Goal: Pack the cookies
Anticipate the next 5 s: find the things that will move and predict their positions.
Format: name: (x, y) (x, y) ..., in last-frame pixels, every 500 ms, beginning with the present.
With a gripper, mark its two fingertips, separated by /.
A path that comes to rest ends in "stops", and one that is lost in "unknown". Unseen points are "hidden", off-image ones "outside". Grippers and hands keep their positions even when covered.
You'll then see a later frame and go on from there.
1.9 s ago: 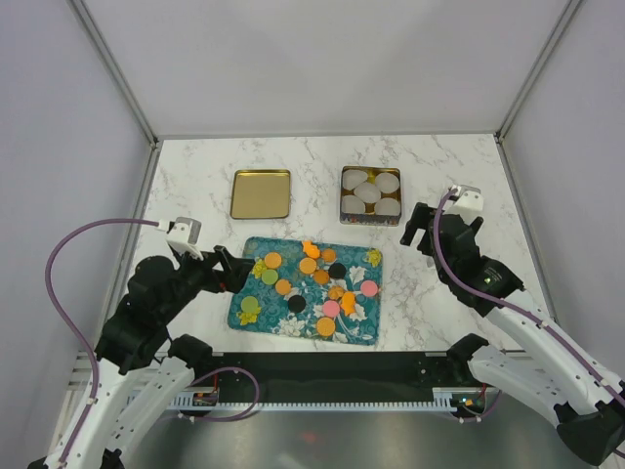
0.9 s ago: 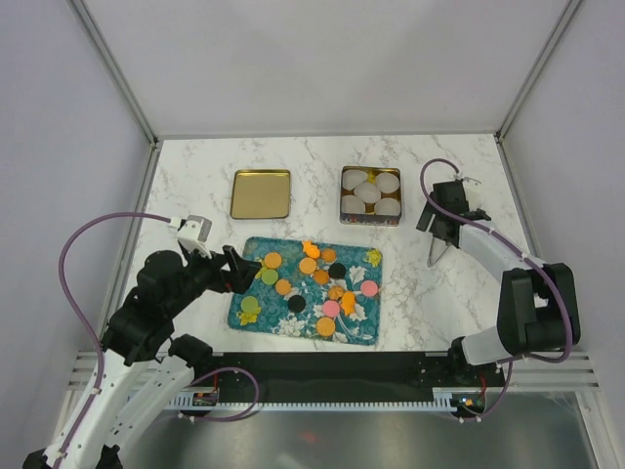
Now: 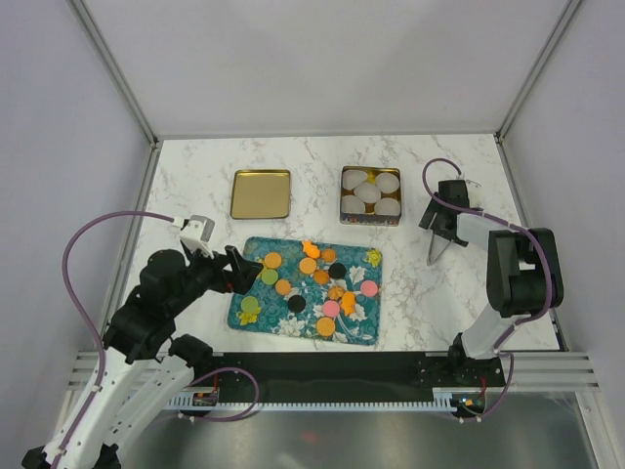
metal tongs: (445, 232) (444, 232) (440, 219) (409, 224) (373, 266) (366, 277) (363, 283) (361, 285) (361, 290) (362, 289) (371, 251)
black sandwich cookie: (337, 271) (337, 271) (337, 271) (337, 271) (337, 271) (337, 271) (337, 271) (337, 271) (337, 271) (338, 270) (350, 227)
robot's right gripper: (430, 227)/(456, 238) (435, 228)/(451, 235) (438, 215)/(455, 221) (396, 225)/(412, 225) (360, 276)/(375, 269) (358, 283)/(375, 276) (358, 290)/(375, 282) (355, 293)/(372, 284) (356, 297)/(370, 289) (359, 295)/(371, 288) (366, 260)/(378, 255)

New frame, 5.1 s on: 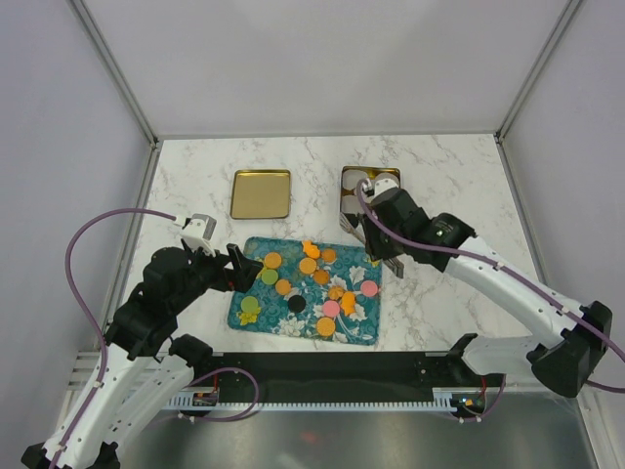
metal tongs: (373, 244) (366, 199) (364, 194) (363, 191) (365, 189) (367, 181) (344, 251) (336, 266) (332, 267) stops
black sandwich cookie: (352, 220) (354, 179) (353, 179) stops
robot's right gripper: (368, 249)/(380, 245) (364, 202)/(376, 200) (359, 196)/(370, 194) (360, 194)/(371, 192) (356, 195)/(373, 193) (362, 186)/(378, 184) (336, 260)/(351, 253) (331, 275)/(346, 267) (328, 274)/(343, 265) stops

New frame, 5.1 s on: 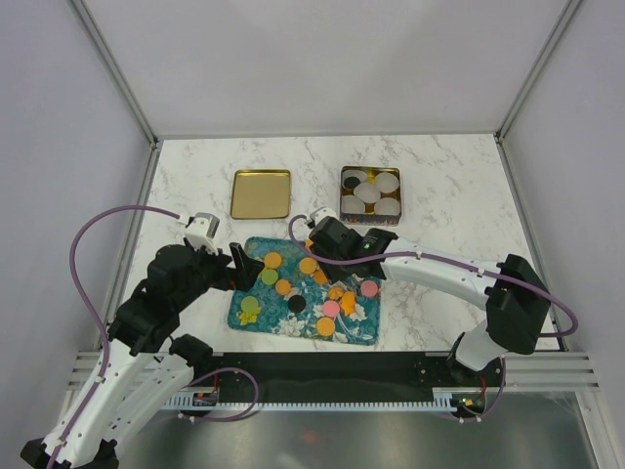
metal tongs: (331, 268) (332, 268) (335, 264) (340, 257) (363, 224) (392, 192) (397, 191) (395, 193) (395, 193) (381, 216) (361, 255)
orange fish-shaped cookie: (312, 247) (312, 247) (314, 244) (318, 238) (345, 202) (383, 174) (389, 175) (387, 180) (387, 184) hidden (387, 185)
robot's right gripper: (329, 273)/(341, 266) (330, 276)/(344, 268) (331, 275)/(343, 267) (334, 266)/(344, 260) (363, 223)/(374, 220) (388, 201)/(399, 201) (394, 197)/(403, 197) (390, 198)/(402, 198) (390, 199)/(406, 199) (381, 205)/(396, 204) (351, 270)/(365, 264)

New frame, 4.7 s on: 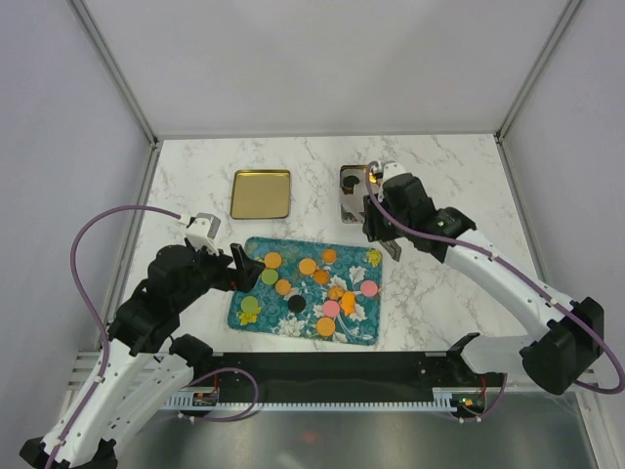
metal tongs: (374, 229) (355, 266) (354, 270) (353, 273) (353, 272) (357, 249) (371, 221) (378, 205) (378, 203) (362, 208) (335, 265)
orange swirl cookie: (329, 255) (329, 255) (329, 255) (329, 255) (330, 252) (337, 226) (357, 201) (368, 188) (368, 190) hidden (368, 194)
robot's right gripper: (365, 229)/(379, 225) (349, 273)/(363, 267) (347, 277)/(363, 270) (346, 280)/(361, 273) (348, 280)/(359, 275) (353, 255)/(363, 250) (374, 211)/(385, 209) (377, 210)/(388, 209) (374, 209)/(390, 207) (363, 206)/(379, 203) (324, 276)/(341, 265)

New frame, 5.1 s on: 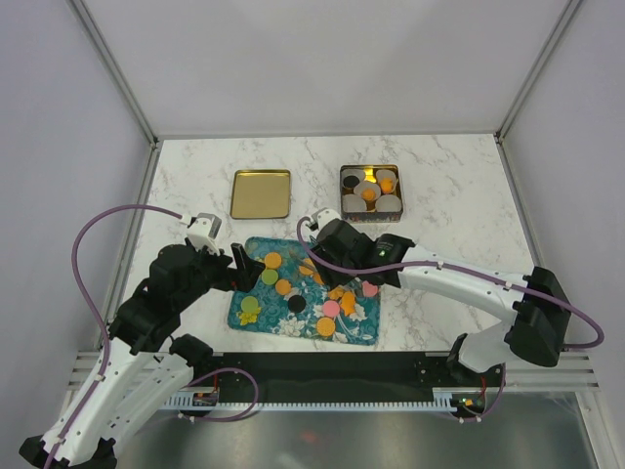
metal tongs: (331, 276) (328, 280) (327, 281) (328, 282) (348, 237) (368, 214) (369, 212) (369, 216) (365, 230) (358, 256) (347, 285)
round orange biscuit: (308, 266) (308, 266) (308, 266) (310, 265) (329, 217) (355, 195) (356, 194) (355, 201) (353, 206) stops
robot's right gripper: (323, 278)/(340, 267) (323, 285)/(340, 273) (325, 289)/(340, 278) (330, 289)/(340, 281) (342, 245)/(353, 240) (366, 216)/(378, 214) (365, 216)/(377, 214) (365, 222)/(378, 219) (363, 223)/(380, 219) (361, 217)/(378, 213) (337, 297)/(351, 286)

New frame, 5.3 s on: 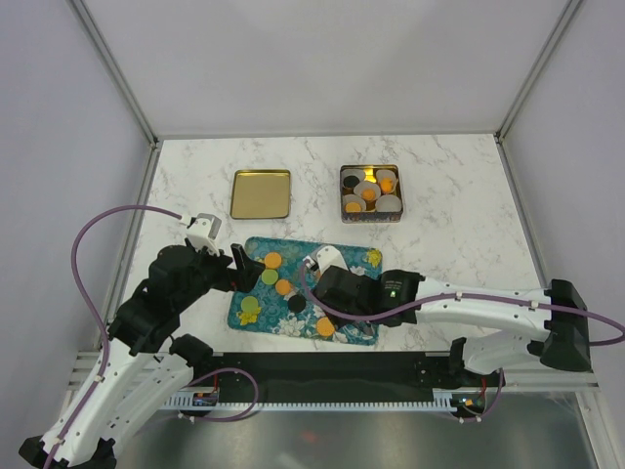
metal tongs: (339, 307) (331, 321) (326, 321) (326, 316) (356, 236) (382, 219) (398, 215) (399, 216) (411, 208) (436, 203) (445, 229)
black sandwich cookie: (297, 304) (297, 304) (296, 303) (298, 296) (341, 214) (371, 197) (390, 199) (389, 202) stops
robot's right gripper: (328, 314)/(343, 302) (323, 327)/(337, 313) (321, 330)/(335, 316) (323, 322)/(332, 314) (353, 242)/(363, 238) (388, 209)/(399, 208) (395, 221)/(406, 221) (395, 221)/(408, 220) (394, 220)/(410, 219) (444, 198)/(461, 203) (438, 228)/(459, 235)

